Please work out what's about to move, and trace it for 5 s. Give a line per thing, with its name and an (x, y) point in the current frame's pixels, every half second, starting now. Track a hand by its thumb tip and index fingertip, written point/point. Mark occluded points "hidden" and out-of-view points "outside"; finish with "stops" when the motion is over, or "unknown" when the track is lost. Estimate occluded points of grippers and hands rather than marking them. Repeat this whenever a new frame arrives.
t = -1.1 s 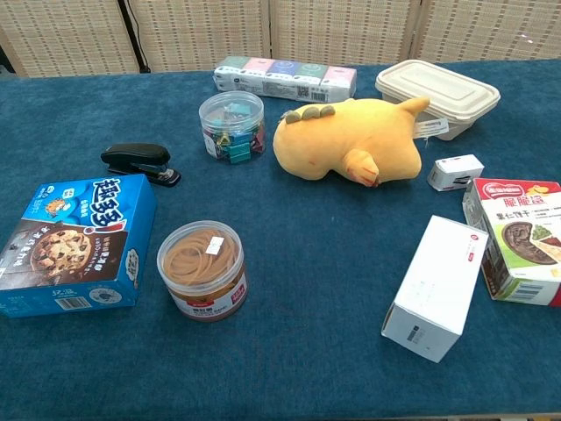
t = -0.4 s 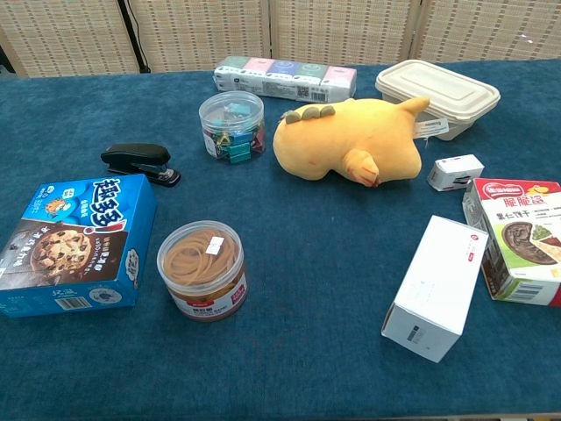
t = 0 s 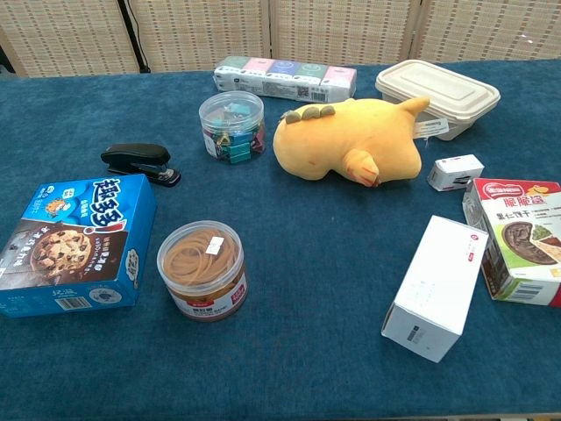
yellow plush toy: (349, 140) (349, 140) (349, 140) (350, 141) (354, 142) (352, 140) (350, 141) (350, 141) (363, 137) (359, 139) (352, 141)
five-fingered robot hand: outside (372, 128)/(382, 30) (307, 152)/(319, 61) (296, 166)/(310, 85) (321, 168)/(339, 89) (350, 159)/(370, 83) (322, 154)/(341, 70) (293, 182)/(309, 98) (328, 177)/(347, 95) (364, 173)/(387, 95) (367, 163)/(389, 84)

